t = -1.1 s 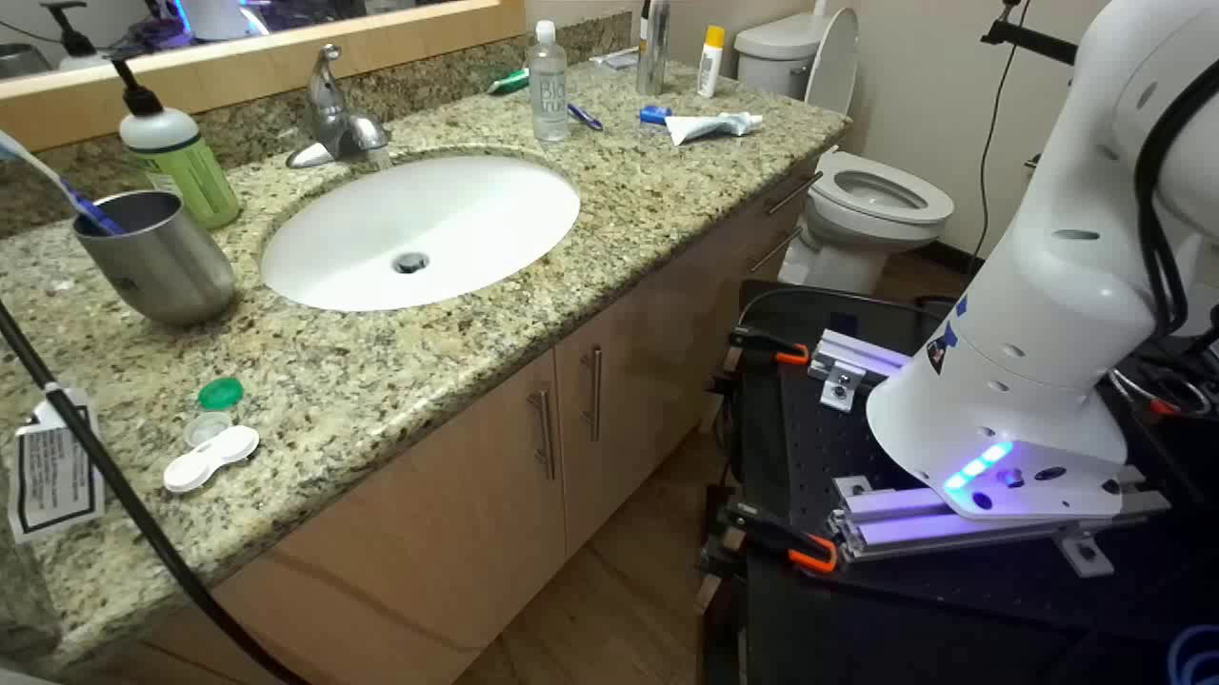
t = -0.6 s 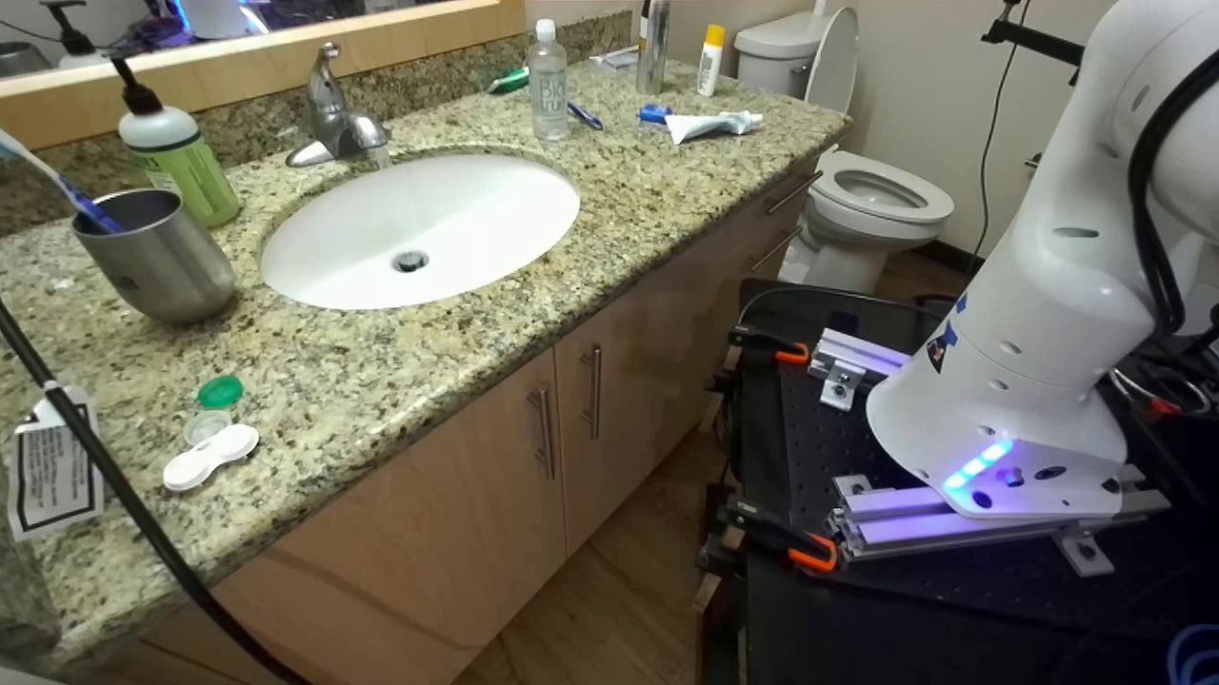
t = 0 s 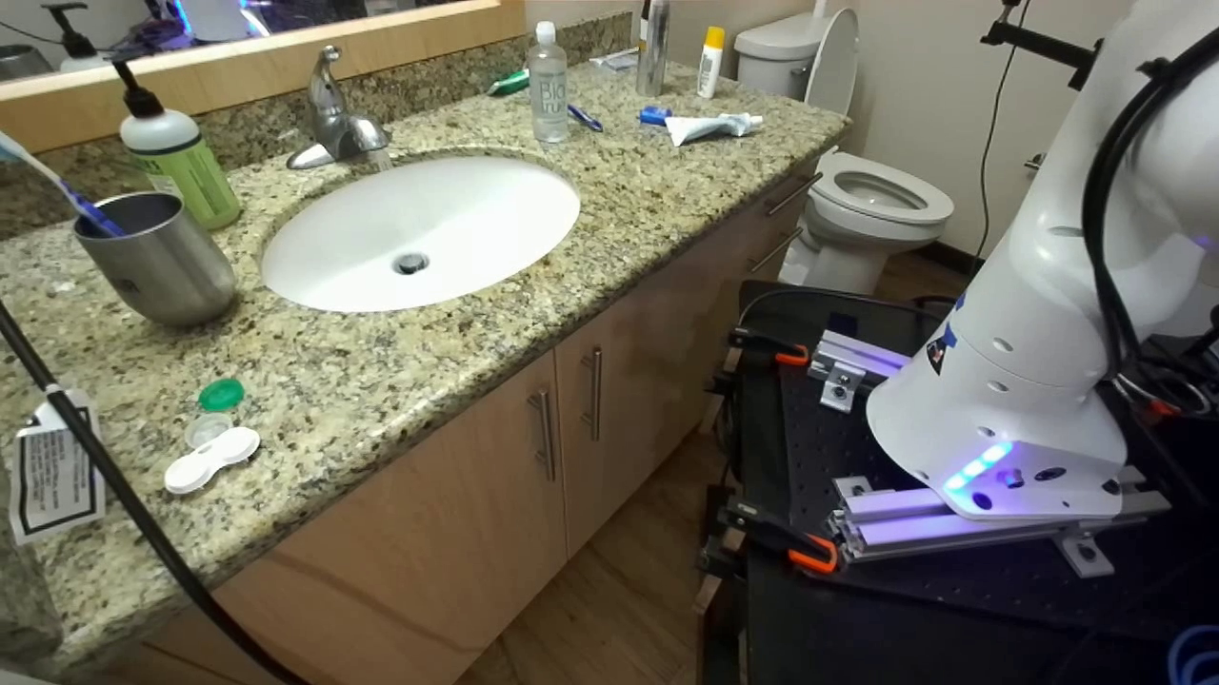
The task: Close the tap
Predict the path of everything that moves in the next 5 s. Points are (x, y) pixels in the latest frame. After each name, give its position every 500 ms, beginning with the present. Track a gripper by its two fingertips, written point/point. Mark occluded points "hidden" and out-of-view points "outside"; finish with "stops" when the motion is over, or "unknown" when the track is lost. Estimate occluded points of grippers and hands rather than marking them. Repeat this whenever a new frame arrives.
black robot gripper: outside outside outside outside (356, 2)/(430, 13) (348, 11)/(424, 21) (342, 35)/(417, 41) (329, 45)/(406, 49) (334, 44)/(414, 48) (340, 61)/(418, 60) (329, 45)/(409, 50)

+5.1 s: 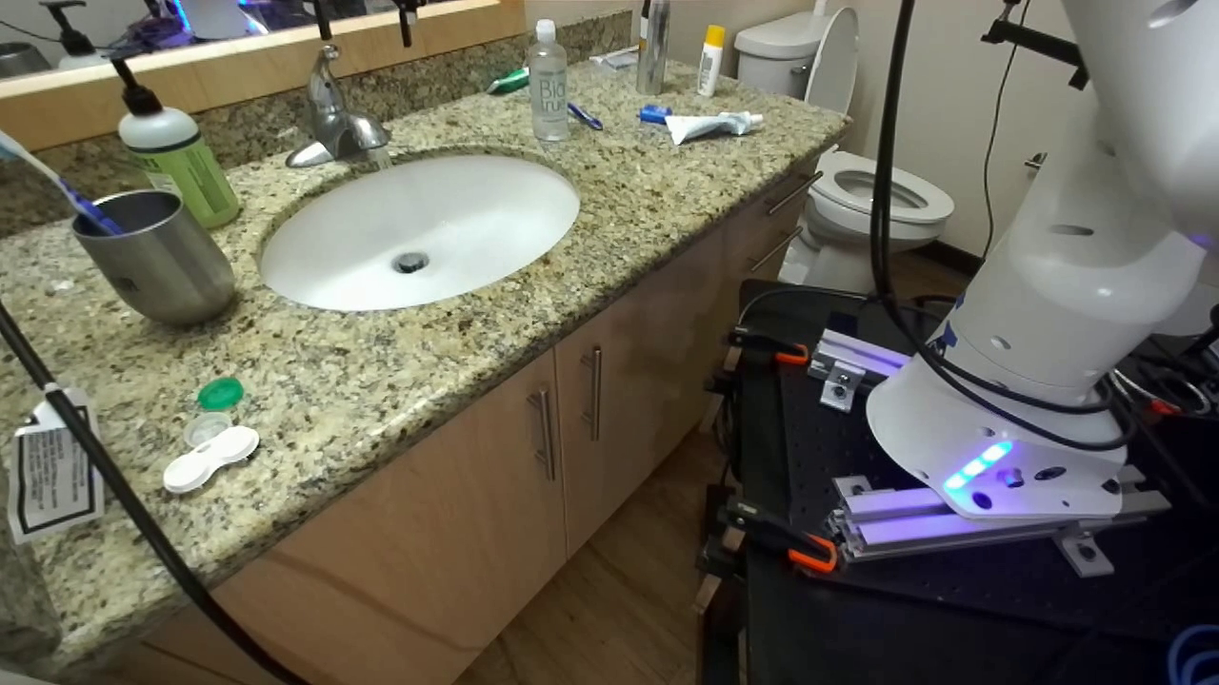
black robot gripper: (328, 42)/(408, 48) (329, 39)/(408, 46) (329, 46)/(408, 53) (329, 49)/(408, 55) (329, 55)/(409, 59) (385, 112)/(458, 100) (319, 26)/(398, 21) (321, 32)/(403, 24) (336, 51)/(413, 44) (345, 57)/(417, 51) (355, 73)/(426, 66)

